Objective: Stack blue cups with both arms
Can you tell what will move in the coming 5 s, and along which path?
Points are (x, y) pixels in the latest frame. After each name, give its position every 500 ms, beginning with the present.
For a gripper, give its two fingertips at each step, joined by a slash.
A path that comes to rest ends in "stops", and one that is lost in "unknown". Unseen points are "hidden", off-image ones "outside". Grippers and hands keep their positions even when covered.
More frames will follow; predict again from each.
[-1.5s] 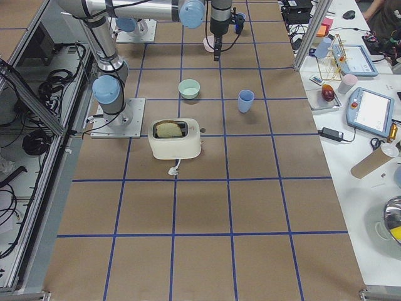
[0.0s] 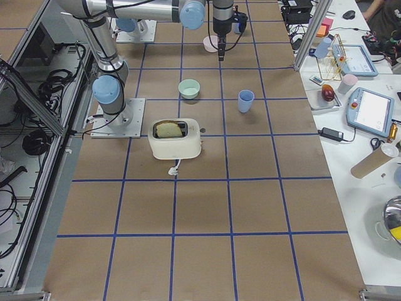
blue cup: (246, 101) (246, 101) (246, 101) (246, 101) (246, 101) (244, 101) (243, 100) (241, 98) (238, 90) (234, 84) (232, 84)
right gripper: (221, 61)/(221, 56) (225, 67)/(225, 62) (229, 74)/(229, 68) (239, 83)/(239, 78) (248, 100)/(247, 94) (246, 103)/(246, 97) (244, 104)/(243, 99) (242, 103)/(241, 99) (239, 95)/(238, 91) (234, 89)/(234, 85) (232, 89)/(232, 85)
left gripper: outside outside outside outside outside outside outside (231, 14)/(231, 10) (236, 18)/(236, 14) (240, 22)/(240, 18) (239, 28)/(239, 24)

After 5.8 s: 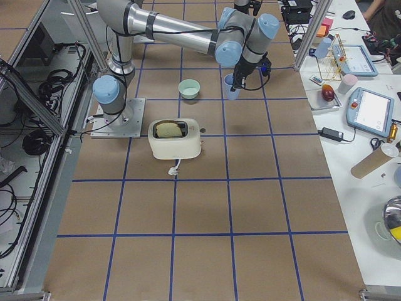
blue cup: (232, 87) (232, 87) (232, 87) (233, 86) (235, 76) (235, 65) (229, 48) (226, 43) (228, 44) (230, 46) (231, 49)
right gripper: (232, 91)/(232, 87) (233, 91)/(233, 87) (233, 91)/(233, 88) (233, 90)/(233, 87) (235, 80)/(235, 77) (234, 68)/(234, 65) (228, 50)/(228, 47) (225, 45)/(225, 42) (227, 46)/(227, 43) (230, 48)/(230, 44) (234, 52)/(234, 48)
left gripper: (238, 37)/(238, 34) (236, 40)/(236, 36) (233, 43)/(233, 38) (231, 45)/(231, 40) outside outside outside outside outside outside outside

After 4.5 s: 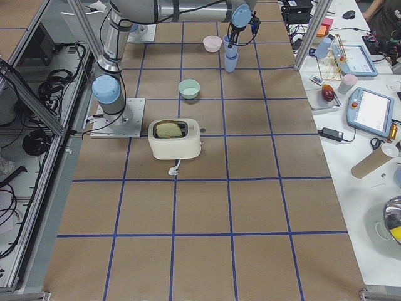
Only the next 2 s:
blue cup: (231, 46) (231, 49) (231, 52) stops
right gripper: (230, 48)/(230, 45) (234, 52)/(234, 48) (239, 56)/(239, 51) (242, 60)/(242, 55) (225, 65)/(225, 60)

